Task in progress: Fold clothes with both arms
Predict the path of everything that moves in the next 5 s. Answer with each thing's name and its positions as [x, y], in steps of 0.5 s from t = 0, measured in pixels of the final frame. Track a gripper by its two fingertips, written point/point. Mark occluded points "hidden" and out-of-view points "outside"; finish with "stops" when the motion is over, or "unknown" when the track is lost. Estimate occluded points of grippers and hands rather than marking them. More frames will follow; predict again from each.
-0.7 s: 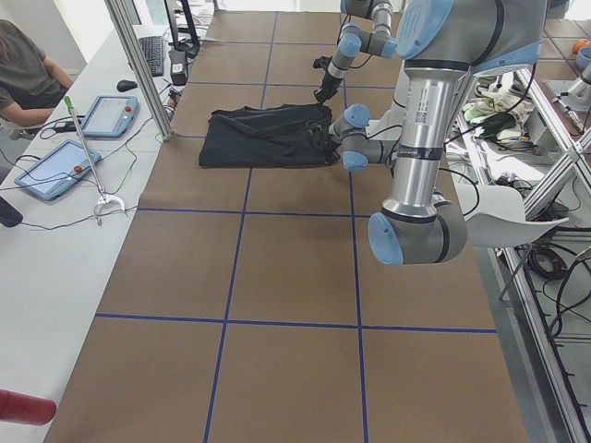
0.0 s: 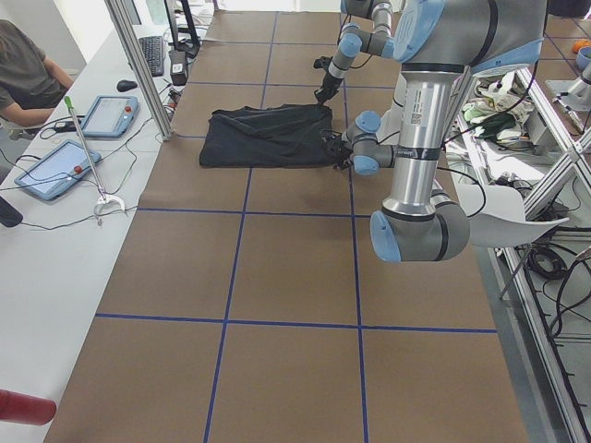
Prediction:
black shirt: [267, 138] [269, 136] [270, 134] [272, 132] [261, 131] [251, 133] stops
robot's left gripper: [334, 166]/[327, 153] [332, 161]/[328, 154] [330, 154]/[329, 153] [330, 123]/[330, 123] [283, 105]/[283, 105] [234, 127]/[233, 127] [202, 143]/[197, 130] [208, 145]/[205, 123] [216, 186]/[227, 166] [198, 246]/[221, 228] [206, 281]/[229, 257]
robot's right gripper: [319, 107]/[319, 107] [319, 107]/[319, 107] [319, 106]/[319, 106] [322, 87]/[322, 87] [296, 79]/[297, 79] [256, 90]/[256, 90] [216, 98]/[227, 95] [216, 79]/[231, 75] [245, 48]/[253, 41] [272, 21]/[273, 14] [283, 14]/[281, 8]

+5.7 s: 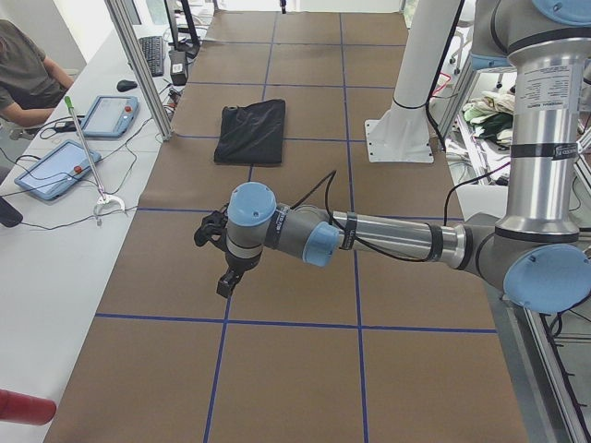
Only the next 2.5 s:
robot's left gripper: [229, 291]/[248, 264] [243, 286]/[262, 259] [253, 291]/[270, 263] [251, 287]/[267, 258] [251, 285]/[267, 256] [249, 280]/[266, 252]

